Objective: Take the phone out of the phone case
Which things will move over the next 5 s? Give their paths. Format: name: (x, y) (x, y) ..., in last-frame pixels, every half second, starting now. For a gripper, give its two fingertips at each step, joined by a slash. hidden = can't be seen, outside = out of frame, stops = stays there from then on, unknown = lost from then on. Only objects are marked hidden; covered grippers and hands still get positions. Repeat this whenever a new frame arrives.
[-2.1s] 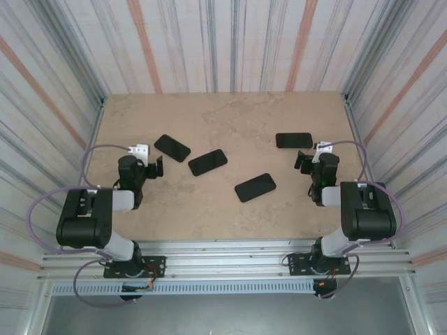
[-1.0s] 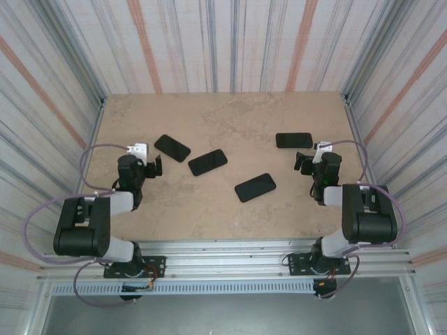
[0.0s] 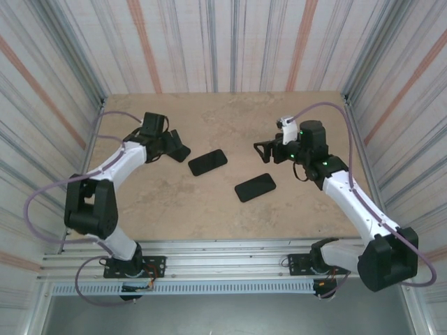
black phone: (172, 148) (172, 148) (172, 148) (172, 148) (172, 149) (172, 146) (183, 139) (192, 135) (198, 134) (199, 131) (204, 119)
black phone case: (172, 148) (172, 148) (172, 148) (172, 148) (172, 149) (172, 146) (183, 139) (192, 135) (198, 134) (199, 131) (204, 119)
robot's left gripper: (156, 150)/(177, 141) (161, 151)/(180, 138) (164, 154)/(181, 141) (166, 157)/(182, 144) (167, 157)/(179, 146) (167, 156)/(180, 146) (172, 140)/(189, 130) (185, 139)/(203, 131) (189, 140)/(206, 132) (184, 135)/(207, 126) (184, 117)/(198, 107)
robot's right gripper: (255, 146)/(276, 138) (236, 155)/(254, 145) (231, 158)/(249, 148) (230, 158)/(248, 148) (231, 157)/(249, 149) (227, 151)/(243, 146) (213, 152)/(227, 151) (204, 147)/(213, 148) (202, 142)/(204, 142) (203, 140)/(204, 141) (211, 128)/(211, 129)

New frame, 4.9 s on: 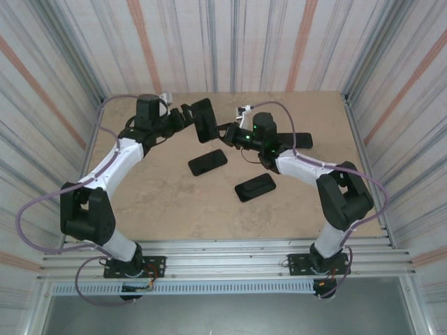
black phone: (205, 120) (205, 114) (207, 110) (209, 107) (210, 105) (212, 104) stops
black phone case: (205, 120) (205, 114) (207, 110) (209, 107) (210, 105) (212, 104) stops
robot's left gripper: (182, 123)/(198, 113) (197, 104)/(202, 98) (200, 99)/(201, 98) (200, 95)/(200, 94) (200, 96)/(200, 94) (203, 95)/(203, 94) (201, 94)/(202, 93) stops
robot's right gripper: (211, 130)/(211, 131) (212, 123)/(213, 124) (215, 120)/(215, 121) (218, 122)/(220, 127) (216, 130)/(219, 134) (215, 127)/(217, 129) (216, 125)/(217, 126) (222, 122)/(222, 123) (215, 125)/(217, 126) stops

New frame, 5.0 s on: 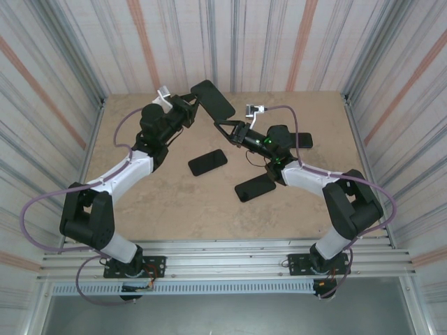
black phone: (213, 100) (214, 103) (214, 107) (215, 109) (218, 109) (219, 111) (220, 111) (222, 112) (225, 111) stops
black phone case: (213, 100) (214, 104) (214, 107) (215, 109) (218, 109) (219, 111) (220, 111) (222, 112) (225, 111) stops
robot's left gripper: (200, 94)/(200, 93) (201, 98)/(201, 96) (202, 102)/(202, 100) (200, 95)/(200, 94) (209, 92)/(210, 93) (213, 97)/(214, 98) (214, 96)/(214, 96) (216, 96)/(217, 96) (218, 95)/(218, 95) (222, 95)/(222, 96) (222, 94)/(222, 94)
robot's right gripper: (215, 123)/(216, 123) (217, 126)/(217, 126) (219, 131)/(220, 131) (234, 130)/(239, 129) (232, 135)/(234, 129) (228, 141)/(228, 137) (227, 140)/(227, 138) (226, 142)/(226, 140) (229, 140)/(229, 138) (231, 134)/(232, 132) (232, 136)/(233, 129)

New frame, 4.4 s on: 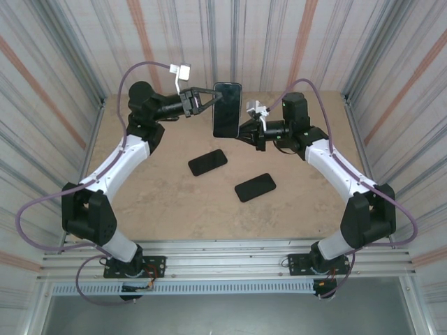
black phone: (227, 110) (227, 109) (226, 107) (226, 106) (224, 107) (223, 109) (225, 107) (228, 103) (229, 102) stops
black phone case: (227, 110) (227, 109) (226, 107) (226, 106) (224, 107) (223, 109) (225, 108) (228, 103) (229, 103) stops
robot's left gripper: (221, 95)/(221, 95) (222, 94)/(222, 94) (222, 93)/(222, 93) (214, 94)/(215, 93) (211, 98)/(211, 97) (211, 100)/(211, 99) (213, 106)/(213, 98) (217, 116)/(219, 101) (228, 131)/(231, 114) (234, 123)/(236, 110) (236, 121)/(238, 109)
robot's right gripper: (231, 135)/(231, 133) (232, 138)/(233, 131) (232, 129)/(234, 122) (233, 119)/(235, 122) (233, 118)/(233, 123) (233, 118)/(233, 118) (233, 115)/(233, 116) (237, 110)/(237, 111) (240, 108)/(239, 108) (237, 110)/(237, 110) (238, 114)/(238, 114)

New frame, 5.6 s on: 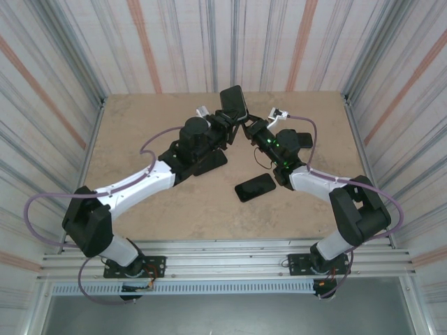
black phone: (234, 104) (237, 105) (240, 104) (240, 103) (238, 100) (237, 103) (235, 100) (237, 96) (230, 100) (205, 109) (180, 118)
black phone case: (234, 105) (237, 107) (240, 105) (240, 106) (238, 104) (237, 107) (235, 104) (236, 100) (231, 104) (221, 112) (211, 121)
robot's left gripper: (237, 123)/(238, 110) (237, 123)/(237, 110) (239, 116)/(238, 109) (238, 110)/(238, 109) (239, 108)/(239, 107) (236, 110)/(236, 109) (235, 108)/(235, 106) (235, 104)/(235, 102) (232, 105)/(232, 104) (216, 90)/(216, 88) (187, 114)/(187, 112)
robot's right gripper: (239, 113)/(239, 113) (241, 115)/(241, 115) (244, 114)/(244, 115) (243, 115)/(243, 115) (240, 115)/(240, 115) (243, 119)/(244, 119) (238, 116)/(238, 116) (238, 111)/(239, 111) (237, 117)/(238, 117) (242, 127)/(243, 128) (226, 129)/(226, 129)

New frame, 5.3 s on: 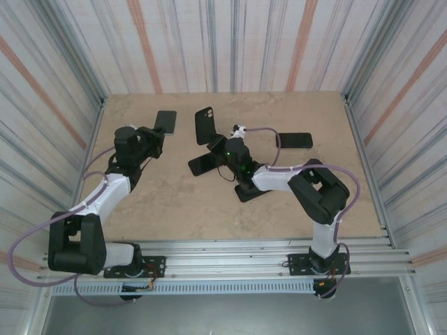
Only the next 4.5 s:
black phone: (165, 124) (160, 132) (155, 140) (153, 145) (152, 149) (152, 152) stops
black phone case: (205, 126) (193, 132) (180, 139) (177, 142) (175, 143) (172, 145) (170, 147) (169, 149) stops
robot's left gripper: (165, 129)/(164, 128) (152, 142)/(152, 141) (153, 147)/(153, 146) (152, 152)/(152, 151) (153, 159)/(152, 152) (153, 164)/(152, 152) (150, 166)/(151, 151) (150, 168)/(151, 151) (147, 169)/(151, 151) (145, 166)/(150, 148)
robot's right gripper: (209, 134)/(210, 134) (189, 143)/(189, 144) (183, 147)/(183, 147) (180, 147)/(180, 148) (178, 148)/(178, 149) (176, 150)/(177, 151) (170, 152)/(172, 154) (169, 157)/(175, 161) (168, 156)/(179, 160) (169, 152)/(184, 156)

